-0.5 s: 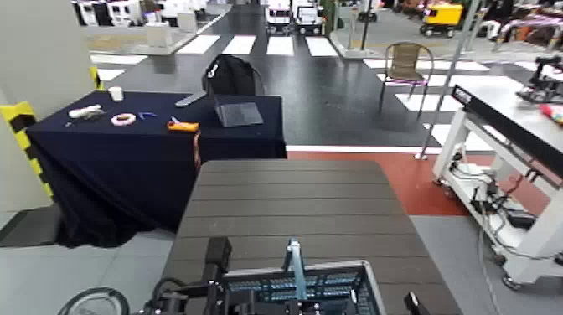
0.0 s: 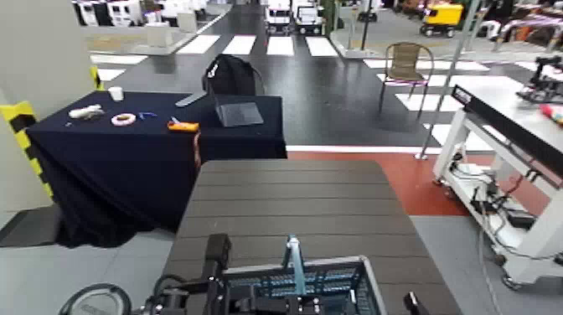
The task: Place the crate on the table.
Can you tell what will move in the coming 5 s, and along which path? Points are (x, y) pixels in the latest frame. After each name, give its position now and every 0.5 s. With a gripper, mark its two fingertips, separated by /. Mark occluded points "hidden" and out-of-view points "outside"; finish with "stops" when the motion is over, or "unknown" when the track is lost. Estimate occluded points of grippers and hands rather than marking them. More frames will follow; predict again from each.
blue plastic crate with handles: (300, 310) (302, 293) (304, 276) (303, 259) (305, 246) (307, 246) (306, 253) (305, 260) (304, 267) stops
left gripper: (320, 304)/(318, 309) (322, 280)/(320, 285) (323, 257)/(321, 262) (322, 233)/(320, 237) (322, 219)/(320, 223) (324, 221)/(322, 225) (321, 218)/(317, 227) (315, 214)/(310, 228) (306, 209)/(300, 226) (278, 199)/(274, 211) (234, 211)/(246, 217)
right gripper: (353, 292)/(411, 294) (350, 291)/(408, 293) (347, 290)/(405, 291) (345, 289)/(403, 291) (343, 287)/(399, 288) (344, 287)/(400, 288) (345, 287)/(402, 288) (346, 287)/(403, 289) (347, 288)/(405, 290) (349, 289)/(407, 291) (352, 290)/(410, 293)

